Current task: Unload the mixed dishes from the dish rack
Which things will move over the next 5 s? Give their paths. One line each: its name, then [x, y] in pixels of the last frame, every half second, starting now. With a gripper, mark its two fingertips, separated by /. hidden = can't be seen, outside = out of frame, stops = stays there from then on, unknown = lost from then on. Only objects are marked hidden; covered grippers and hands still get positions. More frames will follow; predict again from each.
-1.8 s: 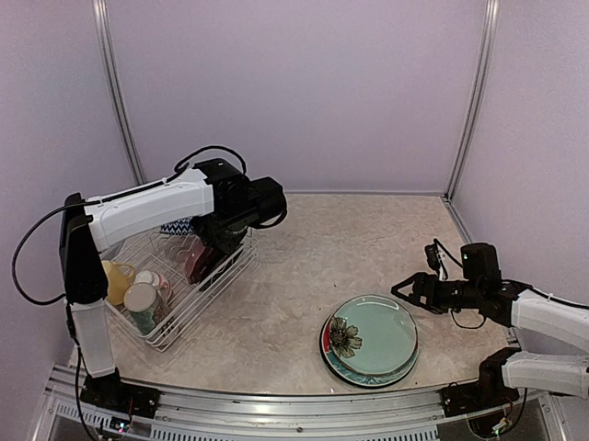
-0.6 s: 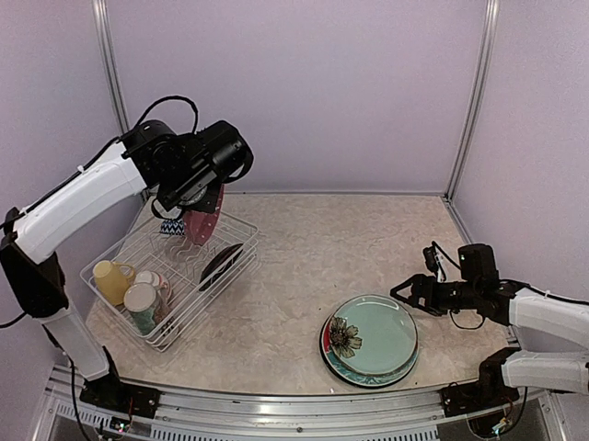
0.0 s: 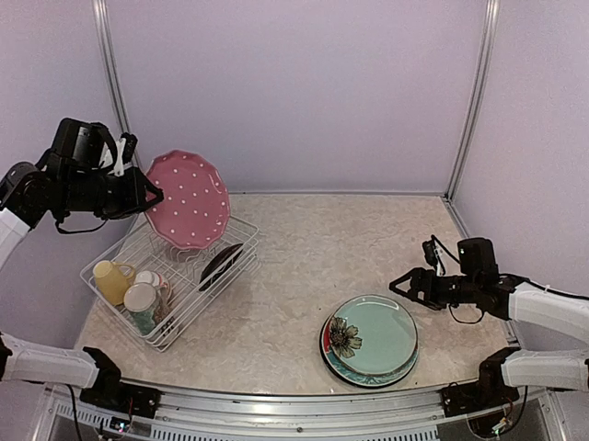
pink polka-dot plate: [187, 199] [265, 246] [322, 278] [334, 281] [338, 294] [356, 314] [373, 329] [378, 330] stops
robot's left gripper: [156, 198]/[162, 196] [246, 228]/[251, 225] [304, 269]/[310, 267] [307, 266]/[312, 264] [287, 251]/[306, 242] [277, 235]/[297, 224] [271, 233]/[292, 222] [267, 232]/[288, 221] [243, 231]/[268, 221] [215, 244]/[242, 239] [214, 252]/[236, 256]
robot's right gripper: [391, 286]/[408, 294] [387, 268]/[403, 276] [356, 270]/[368, 274] [354, 266]/[355, 267] [360, 284]/[363, 285] [391, 305]/[393, 307] [390, 312]/[394, 314] [393, 316]/[407, 320] [396, 307]/[415, 311] [387, 312]/[407, 313] [394, 295]/[418, 297]

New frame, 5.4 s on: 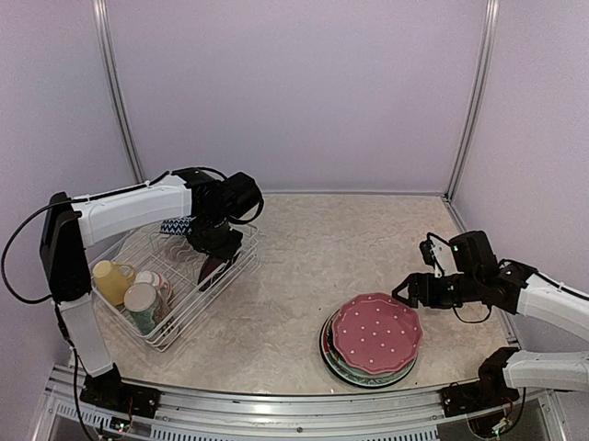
red floral plate: [217, 266] [215, 266] [217, 266] [221, 250] [217, 214] [249, 206] [314, 256] [369, 291] [366, 313] [363, 316] [363, 321]
robot's left gripper: [211, 251]/[223, 257] [208, 253]/[214, 258] [212, 256]/[215, 259] [216, 241]/[220, 244] [204, 205]/[208, 206] [226, 207]/[228, 205] [299, 253]/[301, 252] [349, 287]/[352, 286] [349, 308]/[352, 308] [339, 311]/[353, 310] [330, 297]/[357, 299]
robot's right gripper: [393, 294]/[416, 296] [391, 294]/[413, 297] [391, 293]/[413, 295] [391, 291]/[413, 294] [390, 291]/[412, 293] [392, 278]/[415, 282] [399, 253]/[423, 259] [411, 246]/[437, 252] [412, 249]/[439, 254] [409, 251]/[436, 257] [406, 252]/[432, 259]

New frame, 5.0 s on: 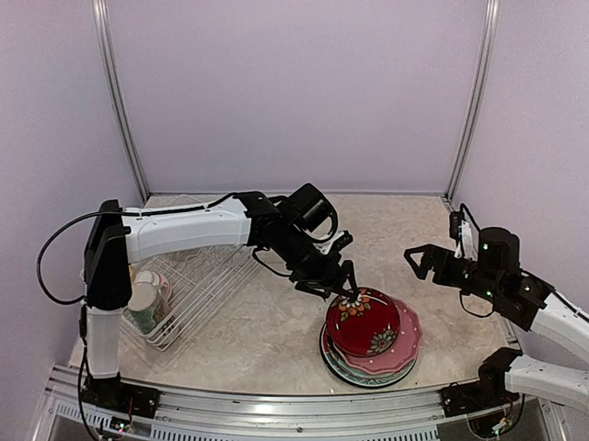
red floral plate: [363, 322] [372, 332] stops
tall coral-patterned mug: [149, 309] [149, 309] [149, 309] [149, 309] [149, 309] [149, 309] [149, 309] [149, 306] [156, 276] [161, 247] [207, 231]
robot's left gripper: [330, 296]/[357, 297] [311, 289]/[341, 294] [247, 264]/[284, 267] [144, 264]/[184, 250] [124, 292]/[162, 275] [126, 311]/[164, 296] [132, 314]/[163, 303] [131, 310]/[162, 298] [133, 276]/[163, 261] [128, 246]/[156, 231] [174, 228]/[198, 211]
robot's right gripper: [406, 252]/[432, 259] [404, 253]/[430, 260] [399, 255]/[426, 260] [392, 259]/[421, 260] [391, 258]/[419, 259] [390, 258]/[418, 260] [390, 258]/[418, 260] [390, 257]/[418, 259] [390, 257]/[418, 259] [388, 258]/[415, 259] [372, 249]/[395, 253]

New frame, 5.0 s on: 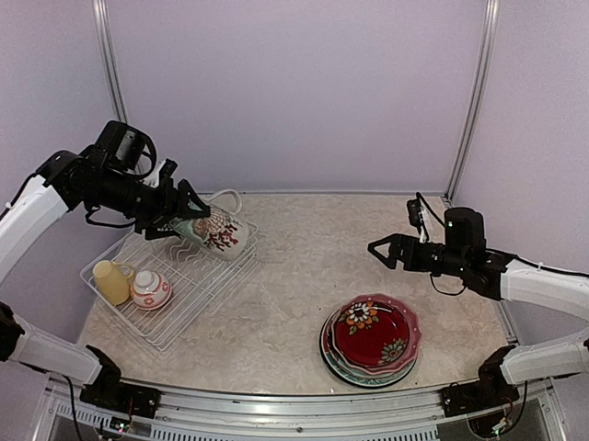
tall coral-patterned mug: [213, 230] [264, 244] [286, 237] [309, 230] [333, 231] [360, 243] [420, 249] [438, 275] [442, 287] [446, 299] [450, 310]
robot's left gripper: [184, 229]/[208, 213] [238, 244]/[261, 227] [271, 234]/[289, 213] [296, 236]/[309, 214] [301, 234]/[311, 213] [277, 241]/[293, 217] [263, 236]/[284, 218] [263, 238]/[284, 221] [268, 244]/[290, 227] [274, 242]/[296, 226] [240, 236]/[264, 215]
robot's right gripper: [369, 248]/[391, 251] [329, 241]/[344, 250] [313, 228]/[318, 241] [321, 222]/[319, 228] [327, 221]/[326, 223] [351, 240]/[352, 242] [412, 249]/[417, 250] [432, 310]/[438, 309] [433, 323]/[439, 322] [429, 319]/[450, 316] [422, 270]/[449, 269]

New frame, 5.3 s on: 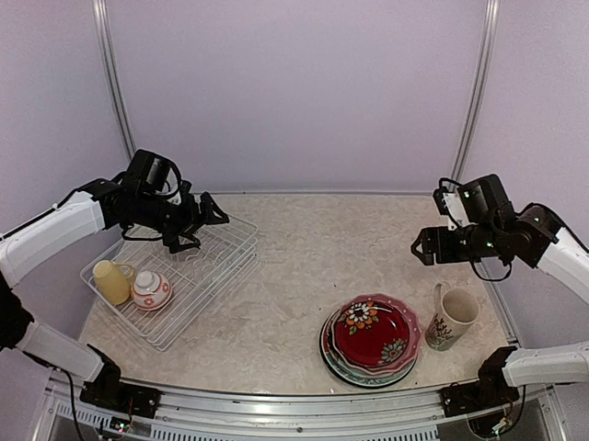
yellow mug: [113, 281] [113, 281] [113, 281] [117, 277] [122, 273] [122, 273] [121, 273] [120, 273] [118, 271] [117, 261] [131, 226]
robot's left gripper: [199, 242]/[227, 220] [96, 261]/[119, 229] [92, 278]/[116, 252] [95, 281]/[117, 259] [114, 282]/[132, 267] [106, 279]/[136, 260] [100, 277]/[130, 262] [102, 275]/[132, 263] [106, 272]/[129, 263] [100, 265]/[124, 255] [112, 229]/[134, 211]
robot's right gripper: [412, 248]/[441, 246] [389, 245]/[416, 244] [399, 242]/[426, 241] [398, 245]/[425, 243] [398, 247]/[425, 245] [398, 247]/[425, 245] [397, 250]/[425, 248] [396, 251]/[424, 249] [395, 252]/[422, 250] [394, 252]/[422, 251] [377, 243]/[402, 244]

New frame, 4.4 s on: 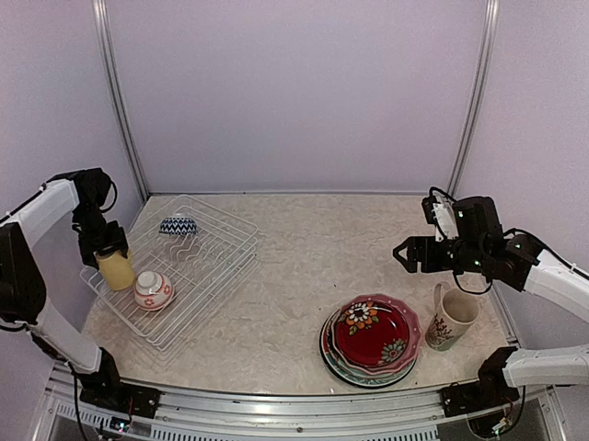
yellow mug: [115, 267] [127, 232] [192, 211] [270, 221] [314, 225] [331, 224] [347, 232] [392, 233] [453, 256] [485, 292] [489, 310]
robot's left gripper: [100, 266]/[125, 257] [108, 236]/[131, 220] [178, 215]/[192, 192] [261, 228]/[274, 205] [309, 233]/[316, 208] [324, 234]/[329, 208] [319, 241]/[329, 211] [238, 203]/[256, 177] [202, 182]/[226, 167] [196, 183]/[220, 169] [195, 184]/[218, 170]
robot's right gripper: [395, 252]/[422, 251] [382, 246]/[408, 246] [337, 239]/[357, 240] [318, 232]/[329, 237] [323, 233]/[326, 236] [334, 228]/[336, 229] [342, 232]/[343, 233] [375, 241]/[376, 241] [448, 253]/[450, 253] [471, 287]/[473, 288] [474, 302]/[476, 303]

